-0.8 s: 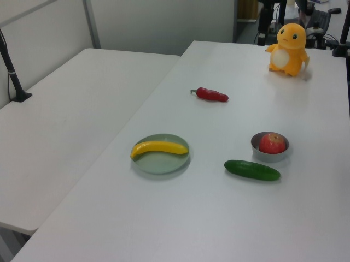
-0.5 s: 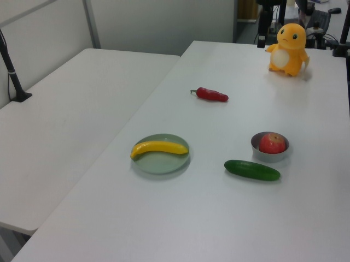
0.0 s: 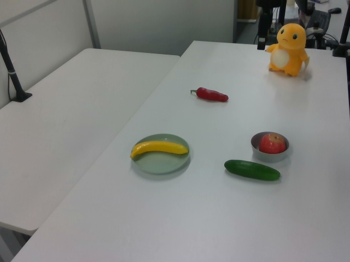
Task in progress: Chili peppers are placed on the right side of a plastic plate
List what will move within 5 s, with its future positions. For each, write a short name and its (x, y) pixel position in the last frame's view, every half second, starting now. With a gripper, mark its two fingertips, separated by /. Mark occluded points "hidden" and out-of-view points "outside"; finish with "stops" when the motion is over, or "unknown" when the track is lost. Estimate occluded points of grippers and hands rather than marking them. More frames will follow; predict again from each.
red chili pepper: (211, 95) (211, 95) (211, 95) (211, 95) (211, 95) (211, 95) (211, 95) (211, 94) (208, 90) (198, 70) (189, 85)
gripper: (263, 42)/(260, 49) (262, 43)/(259, 52) (246, 41)/(241, 49) (228, 46)/(220, 55) (218, 64)/(211, 75) (215, 79)/(208, 90) (214, 86)/(207, 97) (211, 91)/(208, 96) (209, 88)/(205, 93) (199, 66)/(196, 71) (186, 80)/(183, 84)

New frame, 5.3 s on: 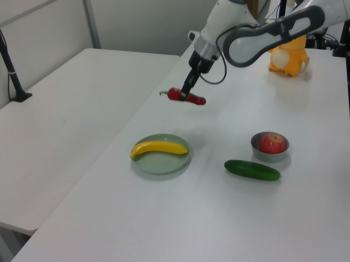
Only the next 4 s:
red chili pepper: (184, 97) (181, 115) (179, 125) (179, 128) stops
gripper: (184, 94)/(181, 99) (180, 115)/(178, 120) (179, 123)/(176, 128) (179, 124)/(176, 130) (182, 119)/(175, 131) (178, 107)/(171, 118) (212, 61)/(206, 70) (266, 32)/(261, 41) (277, 37)/(270, 46)

